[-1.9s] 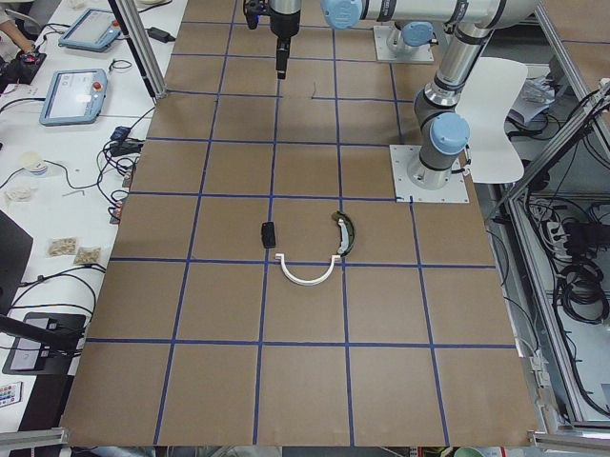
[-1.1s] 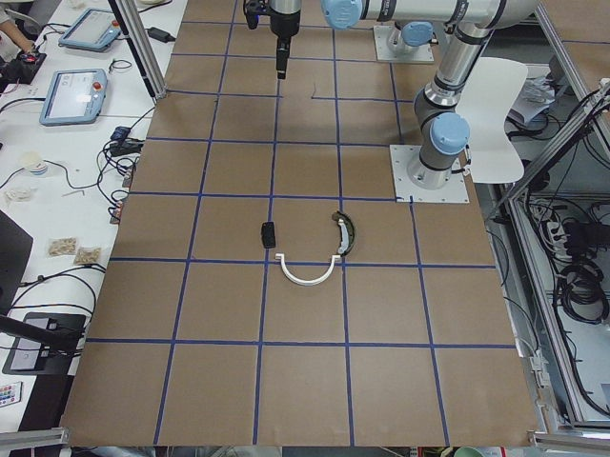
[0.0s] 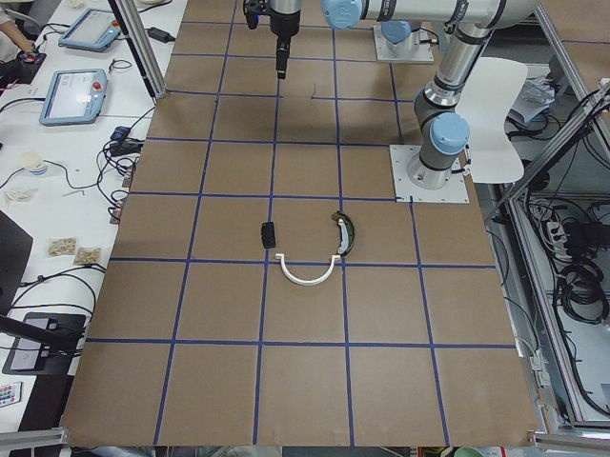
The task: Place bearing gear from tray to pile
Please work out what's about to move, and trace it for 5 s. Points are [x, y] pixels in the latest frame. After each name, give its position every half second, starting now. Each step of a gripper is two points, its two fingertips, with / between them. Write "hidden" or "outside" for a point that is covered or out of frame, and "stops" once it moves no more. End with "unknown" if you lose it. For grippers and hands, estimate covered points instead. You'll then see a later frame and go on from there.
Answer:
robot's right gripper: outside outside outside outside outside outside outside outside outside [273, 34]/[273, 31] [291, 77]/[291, 74]

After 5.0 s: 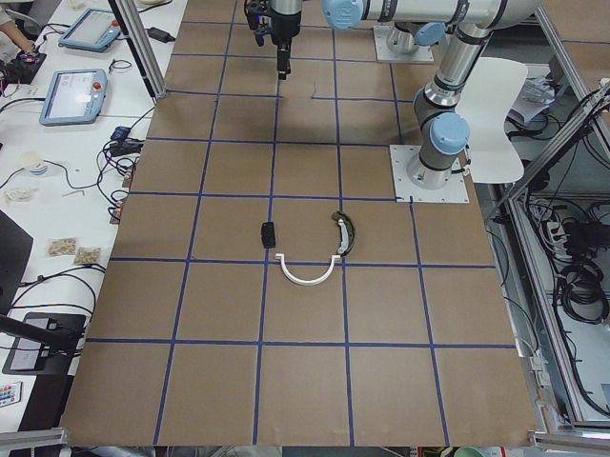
small black bearing gear: [288, 71] [296, 89] [301, 100] [301, 100] [301, 100] [301, 100] hidden hidden hidden [301, 102] [289, 111]
robot's left gripper: [283, 80]/[285, 60] [283, 80]/[285, 60] [284, 79]/[286, 59] [292, 78]/[295, 58] [305, 83]/[305, 66] [302, 96]/[303, 81] [306, 108]/[306, 94] [306, 111]/[306, 98] [304, 109]/[305, 100] [302, 106]/[303, 102] [292, 105]/[292, 101]
robot's right gripper: [290, 75]/[290, 71] [302, 98]/[302, 95] [299, 97]/[299, 89] [275, 50]/[279, 38] [277, 0]/outside outside outside outside outside stops

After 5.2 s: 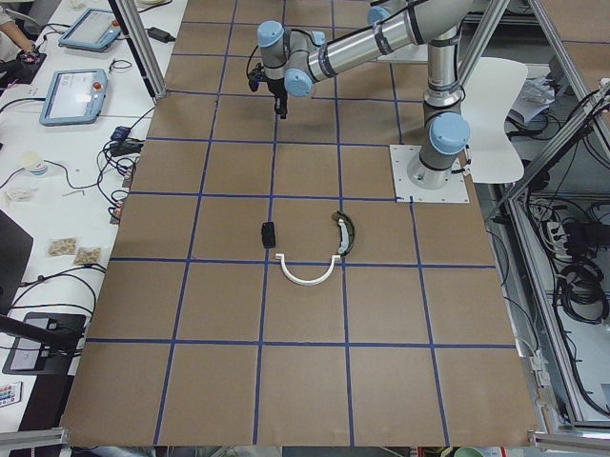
small black bearing gear: [283, 116] [287, 165] [290, 203] [290, 221] stops
small black bearing gear: hidden hidden hidden [290, 60] [301, 90] [303, 98] [304, 102] stops
robot's left gripper: [285, 120]/[285, 115] [286, 172]/[288, 167] [292, 209]/[294, 203] [293, 223]/[294, 217] [286, 219]/[288, 209] [273, 179]/[275, 164] [274, 137]/[275, 123] [289, 106]/[289, 95] [298, 105]/[297, 94] [302, 109]/[302, 99] [303, 109]/[303, 100]
robot's right gripper: outside outside [280, 12]/[281, 9] [291, 64]/[293, 61] [304, 94]/[305, 91] [298, 100]/[301, 96] [275, 69]/[284, 59] [277, 14]/[285, 6] outside outside outside

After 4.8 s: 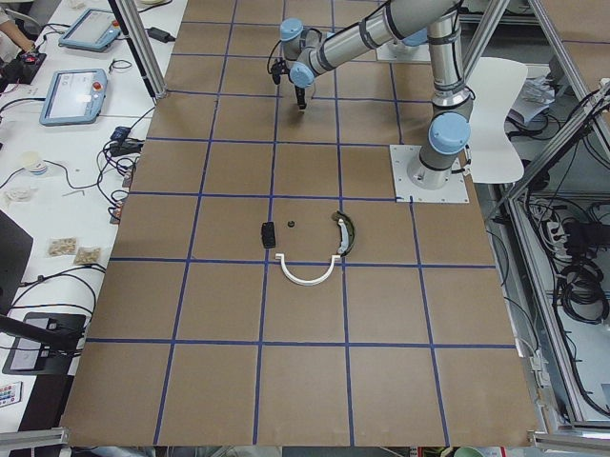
small black bearing gear: [304, 105] [304, 105] [299, 133] [292, 165] [289, 189] [289, 200] [289, 212] [284, 200] [285, 200] [291, 210] [297, 219]
robot's left gripper: [303, 110]/[302, 99] [303, 107]/[303, 103] [297, 110]/[297, 106] [288, 153]/[289, 148] [291, 203]/[292, 197] [289, 213]/[290, 207] [290, 215]/[291, 209] [282, 209]/[286, 190] [282, 197]/[286, 175] [295, 215]/[297, 192] [294, 219]/[296, 197]

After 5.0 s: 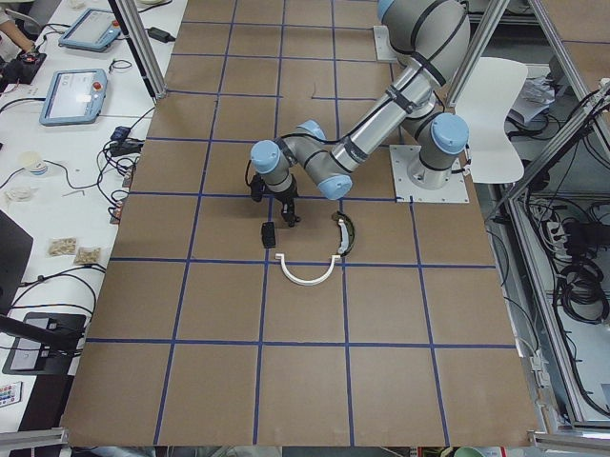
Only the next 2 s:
robot's left gripper: [295, 219]/[296, 197] [291, 215]/[293, 203] [283, 177]/[288, 157] [275, 98]/[281, 78] [289, 71]/[293, 51]

